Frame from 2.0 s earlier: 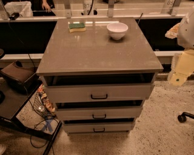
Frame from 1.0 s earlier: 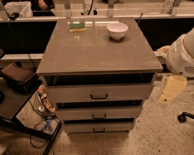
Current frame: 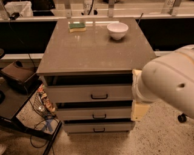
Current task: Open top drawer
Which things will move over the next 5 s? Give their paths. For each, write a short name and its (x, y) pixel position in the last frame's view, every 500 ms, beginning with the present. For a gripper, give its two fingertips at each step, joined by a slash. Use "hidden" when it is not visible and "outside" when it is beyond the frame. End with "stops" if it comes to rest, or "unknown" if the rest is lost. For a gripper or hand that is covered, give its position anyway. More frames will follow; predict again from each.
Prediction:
gray drawer with black handle: (99, 90) (99, 90) (99, 90) (99, 90) (99, 90) (99, 90) (99, 90) (99, 90) (99, 90) (99, 93) (99, 96)
robot gripper with yellow fingers: (133, 71)/(134, 101) (129, 74)/(131, 102) (125, 77)/(128, 104) (117, 84)/(121, 107) (110, 90)/(115, 111) (107, 92)/(111, 113) (104, 94)/(108, 114) (102, 94)/(106, 111) (102, 96)/(103, 104) (101, 102)/(102, 106) (101, 110)/(102, 114)

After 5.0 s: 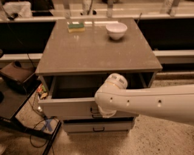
robot gripper with yellow fingers: (101, 110)/(102, 114) (102, 111)/(103, 115) (103, 113)/(104, 116) (103, 113)/(104, 116) (103, 114)/(104, 117) (104, 115)/(104, 118) (104, 115)/(105, 118) (105, 115)/(106, 118) (108, 115)/(109, 118) (114, 112)/(115, 115) (123, 108)/(124, 111)

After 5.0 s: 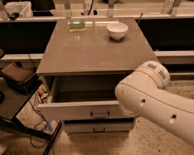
gray drawer with black handle: (100, 98) (100, 98) (100, 98) (100, 98) (100, 98) (100, 101) (101, 103) (101, 105) (101, 105) (101, 105) (101, 107)
robot gripper with yellow fingers: (123, 108)/(124, 111) (124, 101)/(126, 104) (125, 88)/(127, 91) (128, 91)/(130, 94) (130, 97)/(132, 100) (131, 103)/(133, 106) (132, 109)/(134, 112) (130, 111)/(132, 114) (129, 107)/(131, 110) (129, 110)/(131, 113) (129, 117)/(132, 120)

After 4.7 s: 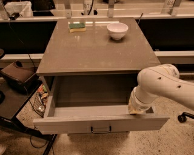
gray drawer with black handle: (101, 105) (101, 108) (101, 110) (101, 110) (101, 110) (101, 110) (101, 110) (101, 110) (102, 114) (102, 117) (102, 118)
robot gripper with yellow fingers: (129, 111)/(132, 114) (129, 120)/(132, 123) (129, 125)/(132, 128) (129, 125)/(132, 130) (129, 119)/(133, 129) (128, 112)/(131, 116) (126, 109)/(129, 113) (124, 119)/(127, 122) (122, 127)/(125, 131) (121, 132)/(124, 138) (120, 127)/(124, 139)

